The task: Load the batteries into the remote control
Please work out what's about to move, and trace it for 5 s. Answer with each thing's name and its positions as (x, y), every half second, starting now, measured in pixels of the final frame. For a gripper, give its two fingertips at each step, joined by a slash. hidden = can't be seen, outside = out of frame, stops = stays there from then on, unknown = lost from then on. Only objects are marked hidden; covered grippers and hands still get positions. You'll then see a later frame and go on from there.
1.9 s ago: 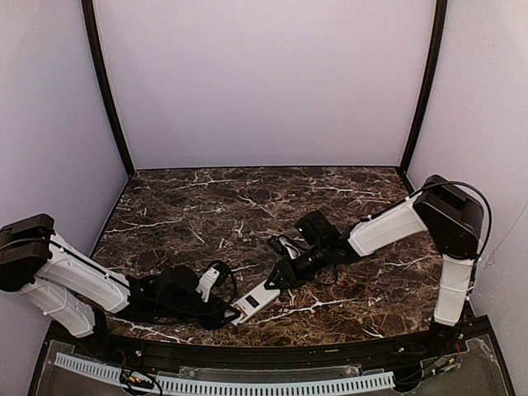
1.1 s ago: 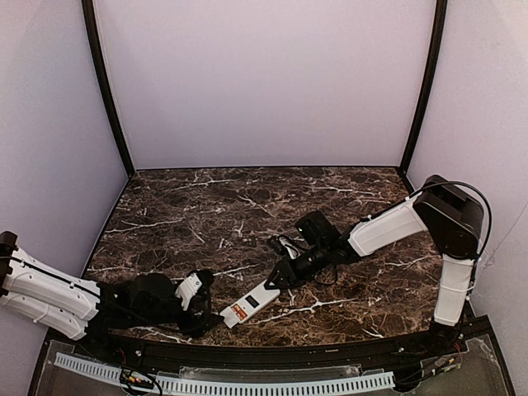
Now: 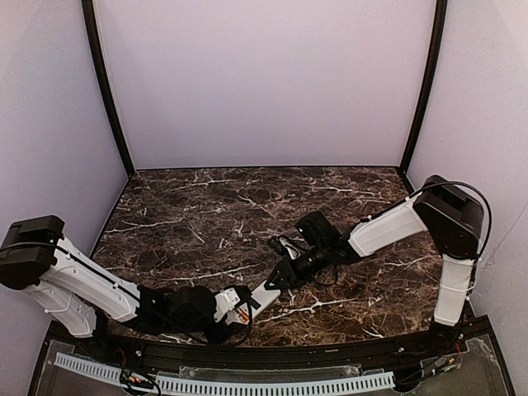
white remote control with red face: (255, 301) (263, 295) (276, 283) (284, 277) (286, 281) stops
small white battery cover: (232, 320) (232, 320) (232, 321) (233, 321) (233, 321) (233, 321) (233, 321) (235, 320) (236, 318) (243, 289) (261, 285)
robot's left gripper: (234, 308)/(245, 327) (244, 300)/(255, 317) (262, 281)/(272, 297) (247, 272)/(262, 301) (226, 290)/(236, 320) (215, 307)/(227, 337) (231, 311)/(240, 330) (225, 311)/(236, 332) (229, 313)/(236, 329) (238, 281)/(244, 298) (256, 277)/(261, 294)
robot's right gripper: (266, 288)/(273, 287) (273, 280)/(280, 280) (290, 262)/(297, 262) (293, 263)/(302, 264) (300, 271)/(308, 272) (300, 270)/(313, 271) (308, 265)/(323, 266) (312, 255)/(330, 257) (314, 251)/(331, 253) (313, 262)/(328, 263) (309, 261)/(322, 261)

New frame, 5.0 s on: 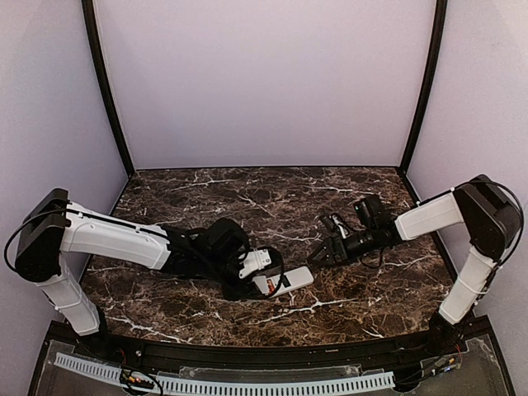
small white battery cover: (261, 285) (267, 287) (271, 286) (273, 285) (274, 285) (274, 284) (271, 281) (270, 281) (272, 284) stops
robot's right gripper: (309, 261)/(322, 261) (308, 262)/(319, 262) (308, 262)/(319, 263) (310, 264)/(319, 264) (312, 254)/(317, 254) (308, 253)/(311, 254) (307, 256)/(310, 257) (305, 258)/(306, 259) (297, 264)/(299, 265) (283, 271)/(284, 273) (268, 280)/(270, 281)

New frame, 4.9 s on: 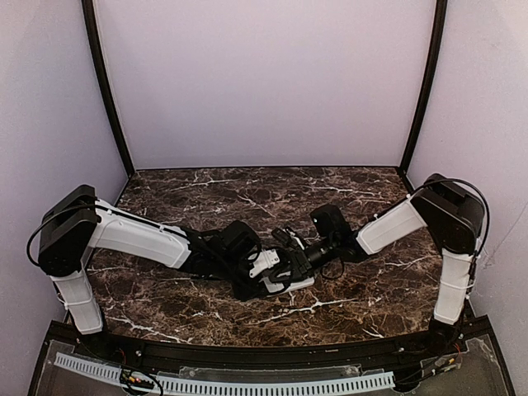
robot's left gripper: (262, 280)/(267, 295) (262, 280)/(267, 295) (262, 279)/(268, 295) (260, 280)/(267, 300) (252, 277)/(263, 307) (247, 267)/(261, 298) (242, 261)/(263, 272) (239, 272)/(258, 278) (246, 278)/(262, 282) stops
robot's right gripper: (270, 279)/(271, 280) (268, 282)/(270, 283) (270, 285)/(272, 285) (271, 286)/(273, 286) (270, 285)/(273, 286) (267, 275)/(271, 276) (296, 253)/(302, 254) (307, 269)/(315, 269) (308, 277)/(314, 278) (305, 285)/(310, 286) (303, 288)/(307, 289)

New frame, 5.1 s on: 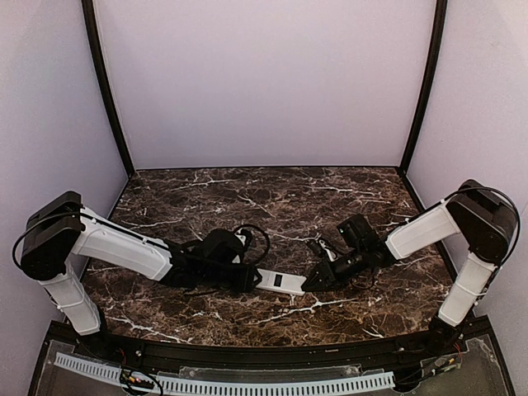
robot's left gripper: (247, 276)/(261, 279) (251, 271)/(264, 274) (251, 272)/(264, 275) (252, 274)/(263, 276) (254, 273)/(263, 275) (256, 273)/(263, 274) (257, 273)/(263, 274) (257, 273)/(263, 274) (254, 275)/(263, 276) (235, 271)/(260, 281) (237, 264)/(260, 285)
robot's right gripper: (303, 288)/(307, 289) (302, 288)/(306, 289) (301, 288)/(306, 289) (301, 289)/(306, 290) (301, 290)/(305, 291) (300, 291)/(304, 292) (299, 294)/(303, 295) (299, 293)/(302, 295) (300, 289)/(304, 291) (297, 267)/(303, 269) (286, 252)/(292, 254)

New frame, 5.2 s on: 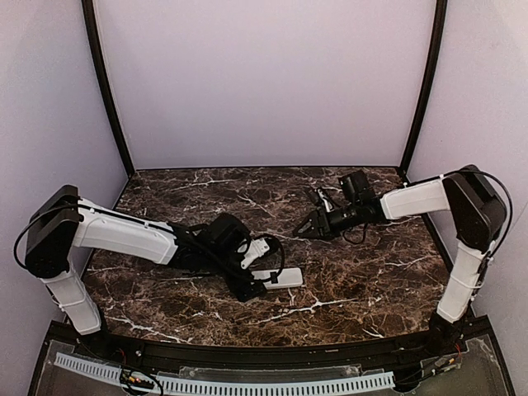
white remote control with red face: (277, 279) (278, 278) (279, 278) (290, 226) (298, 184) (299, 186) (297, 187) (294, 201) (292, 232) (288, 252) (282, 256)
small white battery cover: (261, 279) hidden hidden (280, 198) (280, 201) (281, 205) (281, 206) (280, 206) hidden hidden hidden
robot's left gripper: (250, 265)/(265, 293) (268, 269)/(274, 297) (270, 275)/(273, 291) (286, 230)/(291, 247) (292, 183)/(292, 202) (293, 189)/(291, 208) (291, 190)/(292, 208) (261, 173)/(273, 200) (206, 174)/(231, 188) (194, 183)/(221, 196) (195, 191)/(221, 203)
robot's right gripper: (294, 233)/(304, 235) (319, 191)/(336, 187) (337, 197)/(357, 190) (347, 197)/(352, 177) (338, 196)/(327, 165) (312, 192)/(299, 163) (302, 182)/(294, 164) (281, 167)/(284, 157) (279, 223)/(291, 216) (273, 251)/(285, 241) (265, 252)/(277, 243)

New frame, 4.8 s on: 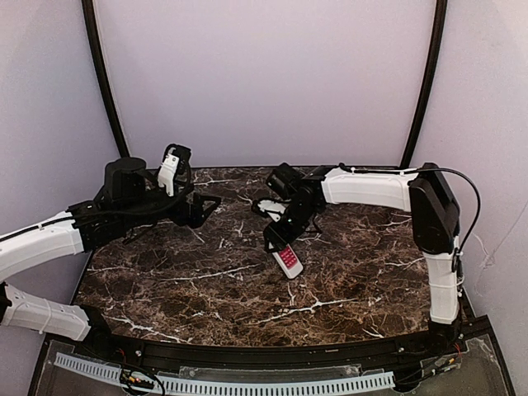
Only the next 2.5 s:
robot's left gripper: (194, 188)/(220, 201) (196, 193)/(221, 205) (195, 197)/(220, 208) (194, 197)/(220, 209) (196, 188)/(222, 192) (192, 219)/(218, 219)
robot's right gripper: (268, 251)/(280, 241) (262, 255)/(274, 245) (259, 260)/(272, 250) (254, 262)/(271, 248) (274, 207)/(299, 193) (322, 224)/(344, 220)

